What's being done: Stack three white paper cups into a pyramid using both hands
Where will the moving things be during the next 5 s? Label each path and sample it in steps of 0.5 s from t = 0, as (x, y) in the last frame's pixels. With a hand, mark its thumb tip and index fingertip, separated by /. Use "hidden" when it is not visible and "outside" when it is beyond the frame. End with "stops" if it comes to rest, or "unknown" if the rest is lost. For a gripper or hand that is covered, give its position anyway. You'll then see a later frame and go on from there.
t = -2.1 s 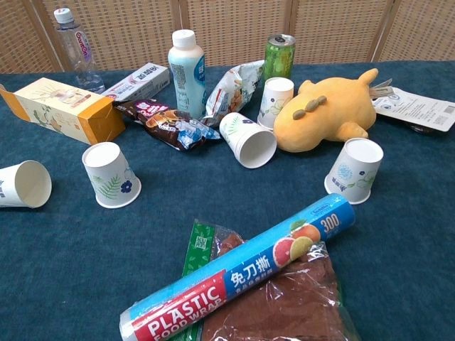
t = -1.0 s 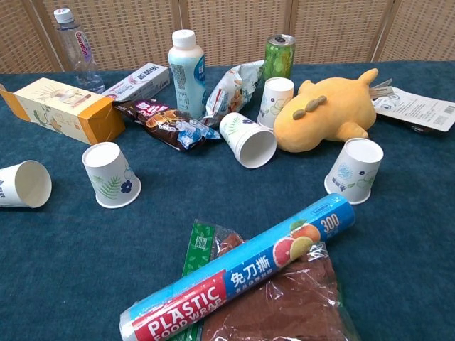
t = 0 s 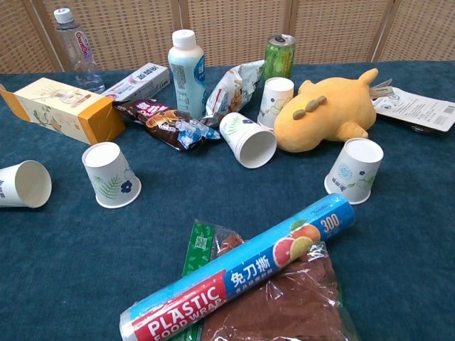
white paper cup with blue flower: (19, 185) (19, 185) (19, 183) (17, 178) (4, 166) hidden hidden hidden (1, 178) stops
left robot hand: outside (1, 208)/(26, 144) (1, 205)/(30, 147) (0, 197)/(22, 147) (0, 186)/(4, 137) outside outside outside outside outside outside

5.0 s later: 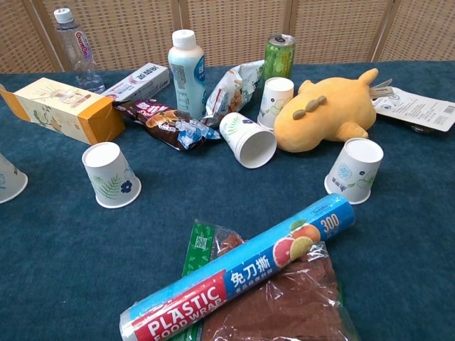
white paper cup with blue flower: (1, 178) (0, 183) (29, 156) (72, 157) (101, 166) (108, 181) (122, 191) (143, 192) stops
white paper cup with green fern: (112, 175) (112, 175) (112, 175) (116, 177) (142, 190) (153, 198) (169, 200) (193, 200) (199, 200) stops
left robot hand: outside outside (3, 165)/(26, 129) (56, 165)/(77, 130) (87, 174)/(108, 138) (92, 188)/(116, 151) (106, 198)/(130, 160) (128, 199)/(150, 159) (125, 199)/(147, 159) (124, 198)/(149, 155) (115, 193)/(151, 139)

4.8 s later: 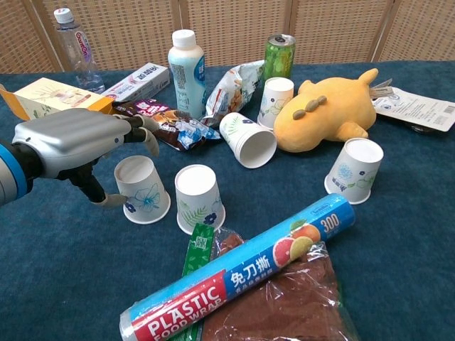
white paper cup with green flower: (355, 171) (355, 171) (355, 171) (355, 171) (355, 171) (355, 171) (355, 171) (355, 171) (354, 170) (340, 149) (291, 113)
left robot hand: (126, 200)/(156, 153) (99, 183)/(144, 119) (0, 135)/(46, 70) outside outside outside outside outside outside outside outside
right robot hand: outside outside outside outside outside outside (398, 181)/(358, 106) (367, 183)/(339, 129) (358, 173)/(342, 143) (343, 151)/(329, 120) (294, 113)/(276, 80)

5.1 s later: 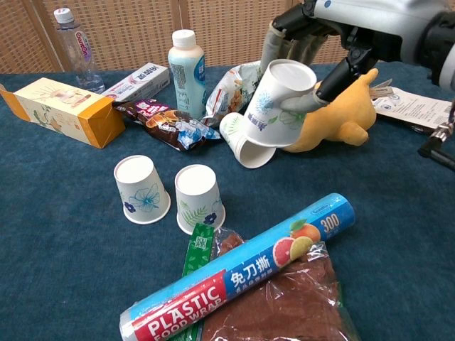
white paper cup with green flower: (279, 104) (220, 117) (180, 129) (162, 144) (163, 151) (161, 147) (155, 148) (155, 154) stops
right robot hand: (283, 105)/(264, 72) (220, 119)/(202, 82) (174, 133)/(157, 96) (152, 149)/(136, 111) (153, 156)/(133, 116) (153, 157)/(119, 86) (149, 163)/(108, 81) (150, 157)/(107, 66) (179, 110)/(152, 25) (254, 61)/(240, 3) (389, 42)/(382, 0)

